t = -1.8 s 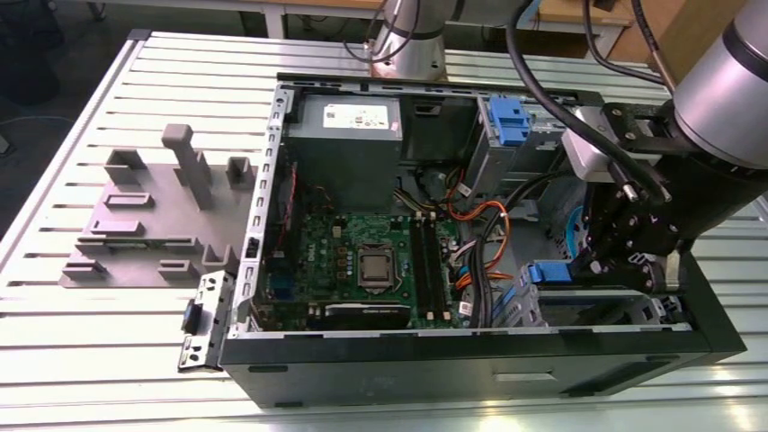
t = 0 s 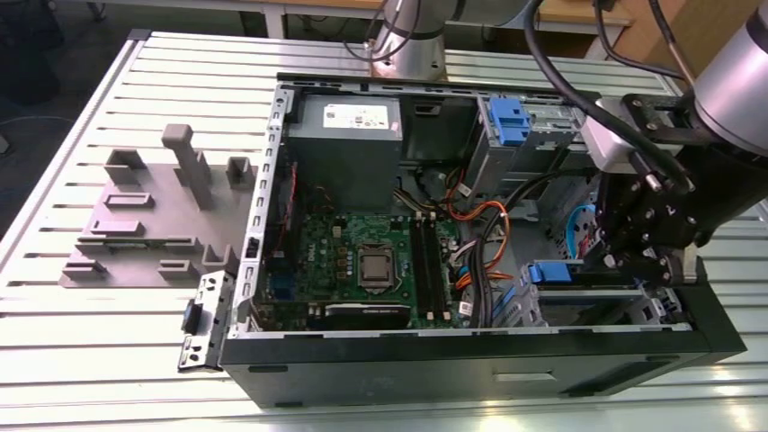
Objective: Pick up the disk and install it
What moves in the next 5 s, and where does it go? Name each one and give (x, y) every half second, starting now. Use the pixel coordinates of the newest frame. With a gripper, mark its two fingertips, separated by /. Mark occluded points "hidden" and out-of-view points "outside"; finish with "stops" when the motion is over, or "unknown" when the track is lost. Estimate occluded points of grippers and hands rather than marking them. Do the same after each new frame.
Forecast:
gripper: (596, 264)/(596, 264) (603, 261)/(603, 262) (605, 258)/(605, 259) (608, 254)/(608, 254) (610, 250)/(610, 250) (615, 248)/(615, 249) (620, 246)/(620, 247) (621, 244)/(621, 245) (623, 241)/(623, 241) (624, 237)/(624, 237) (625, 235)/(625, 235)

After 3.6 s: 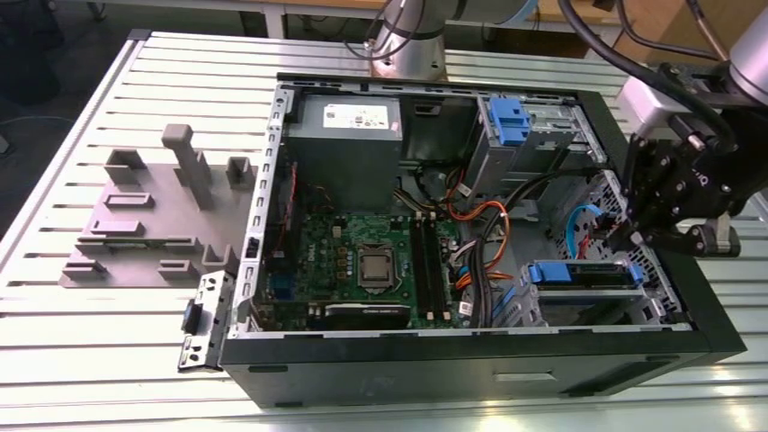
gripper: (621, 244)/(621, 244) (623, 240)/(623, 241) (624, 236)/(624, 237) (626, 234)/(626, 235) (626, 234)/(626, 235) (624, 230)/(628, 239) stops

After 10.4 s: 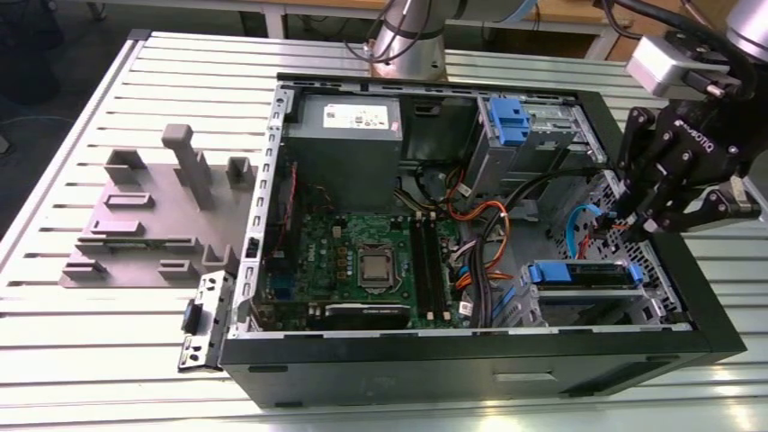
gripper: (619, 216)/(633, 238) (619, 215)/(633, 236) (621, 215)/(635, 237) (623, 217)/(637, 238) (623, 218)/(639, 239) (627, 218)/(643, 239) (628, 218)/(644, 239) (628, 219)/(645, 241) (628, 220)/(645, 241) (630, 221)/(644, 239) (634, 224)/(646, 239)

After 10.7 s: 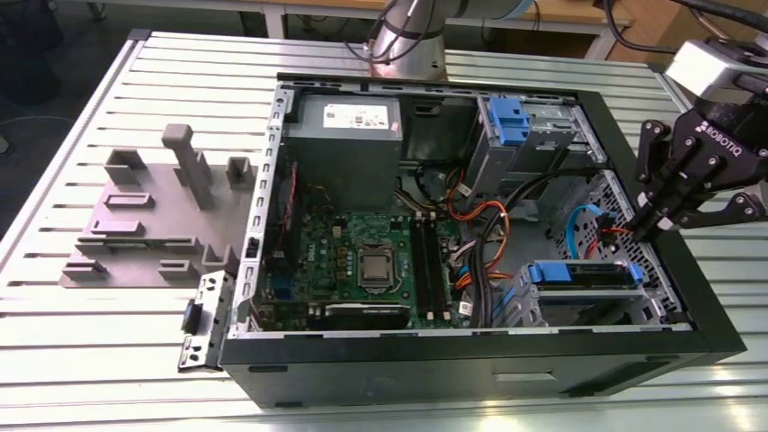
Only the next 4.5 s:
gripper: (639, 230)/(644, 236) (641, 233)/(646, 239) (643, 235)/(648, 241) (643, 235)/(648, 241) (640, 235)/(645, 241) (636, 235)/(641, 241) (630, 235)/(635, 241) (623, 235)/(628, 241) stops

